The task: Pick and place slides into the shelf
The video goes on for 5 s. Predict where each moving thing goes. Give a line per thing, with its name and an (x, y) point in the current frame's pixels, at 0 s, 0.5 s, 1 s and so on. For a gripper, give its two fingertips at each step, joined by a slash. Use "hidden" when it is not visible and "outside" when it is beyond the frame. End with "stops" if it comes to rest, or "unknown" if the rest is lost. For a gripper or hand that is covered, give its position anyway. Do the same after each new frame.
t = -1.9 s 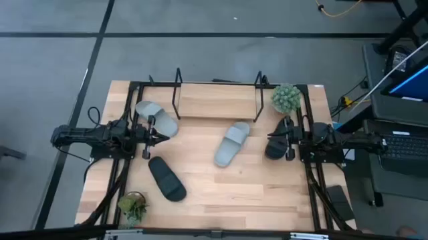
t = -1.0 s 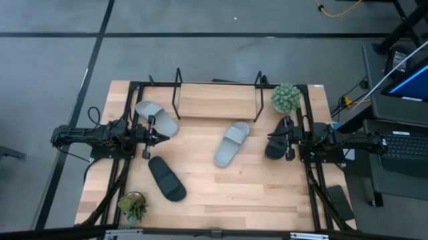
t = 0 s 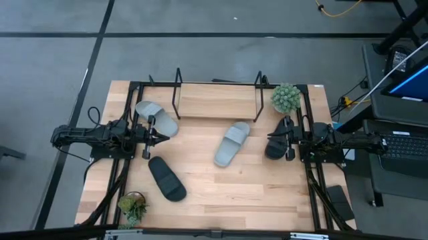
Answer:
robot's left gripper: (170, 139)/(170, 139) (170, 139)/(170, 139) (170, 139)/(170, 139) (170, 139)/(170, 139) (170, 137)/(170, 137) (171, 135)/(171, 135) (171, 135)/(171, 135) (167, 129)/(167, 129) (165, 123)/(165, 123) (171, 134)/(171, 134) (174, 137)/(174, 137)
robot's right gripper: (268, 138)/(268, 135) (268, 138)/(268, 135) (268, 138)/(268, 135) (268, 138)/(268, 136) (268, 138)/(268, 135) (268, 138)/(268, 136) (268, 136)/(268, 136) (269, 129)/(269, 129) (267, 124)/(267, 124) (260, 130)/(260, 130) (253, 134)/(253, 134)

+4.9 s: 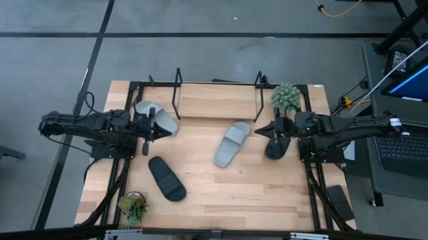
light gray slide sandal: (232, 144) (232, 144) (232, 144) (232, 144) (232, 144) (232, 144) (232, 144) (230, 145) (227, 147) (218, 138) (215, 126)
robot's right gripper: (255, 133)/(255, 133) (248, 142)/(248, 142) (242, 149)/(242, 149) (240, 148)/(242, 145) (238, 148)/(241, 141) (237, 144)/(239, 139) (238, 142)/(239, 141) (238, 142)/(238, 142) (234, 139)/(234, 139) (225, 129)/(225, 129) (222, 117)/(222, 117)

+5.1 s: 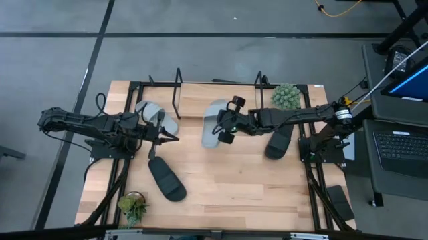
light gray slide sandal: (214, 123) (205, 112) (197, 105) (192, 100) (191, 99) (191, 98) (188, 99) (185, 97) (186, 95) (187, 97) (188, 99)
robot's left gripper: (179, 140)/(179, 140) (180, 137)/(180, 137) (175, 125)/(175, 125) stops
robot's right gripper: (220, 115)/(220, 115) (211, 101)/(211, 101) (201, 94)/(202, 94) (199, 91)/(199, 91) (196, 92)/(196, 92) (197, 90)/(197, 90) (195, 93)/(195, 92) (189, 86)/(189, 86) (190, 88)/(190, 88) stops

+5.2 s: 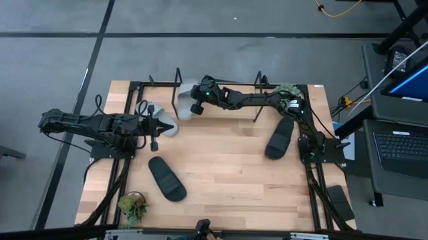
robot's right gripper: (192, 90)/(192, 90) (192, 87)/(192, 87) (192, 88)/(192, 88) (191, 89)/(191, 89) (191, 91)/(192, 88) (189, 90)/(191, 86) (189, 90)/(191, 85) (189, 90)/(191, 86) (188, 91)/(190, 86) (191, 90)/(193, 85) (207, 84)/(207, 83)

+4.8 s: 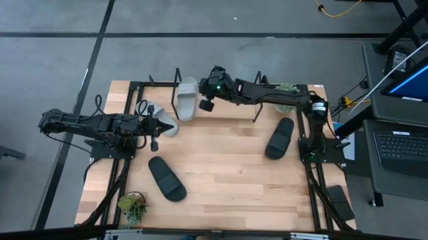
robot's left gripper: (174, 127)/(174, 127) (174, 127)/(174, 127) (174, 127)/(174, 127) (170, 120)/(170, 120) (158, 114)/(158, 114) (152, 104)/(152, 104) (149, 97)/(149, 97) (151, 89)/(151, 89) (154, 97)/(154, 97) (153, 100)/(153, 100) (144, 102)/(144, 102)
robot's right gripper: (200, 86)/(202, 83) (213, 93)/(214, 93) (220, 111)/(220, 111) (228, 127)/(228, 126) (229, 126)/(229, 125) (230, 119)/(230, 118) stops

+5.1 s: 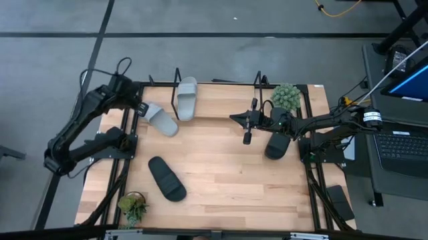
robot's left gripper: (141, 101)/(141, 101) (132, 98)/(132, 98) (133, 91)/(133, 91) (120, 85)/(120, 85) (125, 90)/(125, 90) (136, 98)/(136, 98) (132, 104)/(132, 104) (132, 100)/(132, 100) (137, 94)/(137, 94) (138, 84)/(138, 84) (165, 92)/(165, 92)
robot's right gripper: (230, 117)/(230, 116) (230, 117)/(230, 116) (230, 118)/(230, 117) (230, 119)/(230, 118) (229, 121)/(229, 120) (229, 120)/(229, 120) (229, 117)/(230, 116) (230, 113)/(230, 112) (231, 111)/(231, 111) (232, 106)/(232, 106) (232, 106)/(232, 105)

